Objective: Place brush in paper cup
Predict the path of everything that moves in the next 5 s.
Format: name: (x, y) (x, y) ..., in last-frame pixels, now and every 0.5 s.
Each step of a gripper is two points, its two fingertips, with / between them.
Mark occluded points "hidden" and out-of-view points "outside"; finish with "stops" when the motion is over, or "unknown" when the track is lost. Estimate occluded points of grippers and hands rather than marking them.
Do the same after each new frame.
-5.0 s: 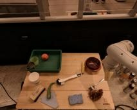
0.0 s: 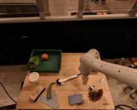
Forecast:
robot's right gripper: (84, 84)/(79, 70) (84, 85)/(78, 71) (83, 85)/(78, 71) (83, 85)/(78, 71) (83, 85)/(79, 71) (83, 85)/(79, 71) (83, 84)/(80, 71) (82, 84)/(80, 71) (81, 83)/(79, 71) (80, 83)/(79, 71) (77, 83)/(75, 70)

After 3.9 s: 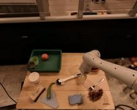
white dish brush with black bristles: (68, 79) (68, 79) (68, 79) (68, 79) (68, 79) (66, 79) (64, 78) (61, 78) (59, 78) (56, 78) (54, 78)
robot's right gripper: (82, 83)/(79, 71) (81, 83)/(79, 71) (78, 83)/(76, 71) (76, 83)/(72, 71) (73, 84)/(71, 76) (71, 79)/(71, 78) (71, 78)/(71, 77) (72, 76)/(71, 75) (71, 74)/(70, 73) (67, 74)/(67, 73) (62, 74)/(62, 73)

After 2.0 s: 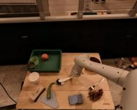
white dish brush with black bristles: (68, 79) (66, 79) (64, 78) (61, 78) (59, 78) (56, 78) (54, 78) (52, 77) (49, 77) (48, 77) (46, 78)
robot's right gripper: (73, 84)/(71, 76) (71, 79)/(71, 78) (71, 78)/(71, 77) (72, 76)/(71, 75) (71, 74)/(70, 73) (67, 74)/(67, 73) (62, 74)/(62, 73) (58, 74)/(57, 73) (54, 75)/(54, 75) (51, 76)/(51, 76) (48, 77)/(48, 76)

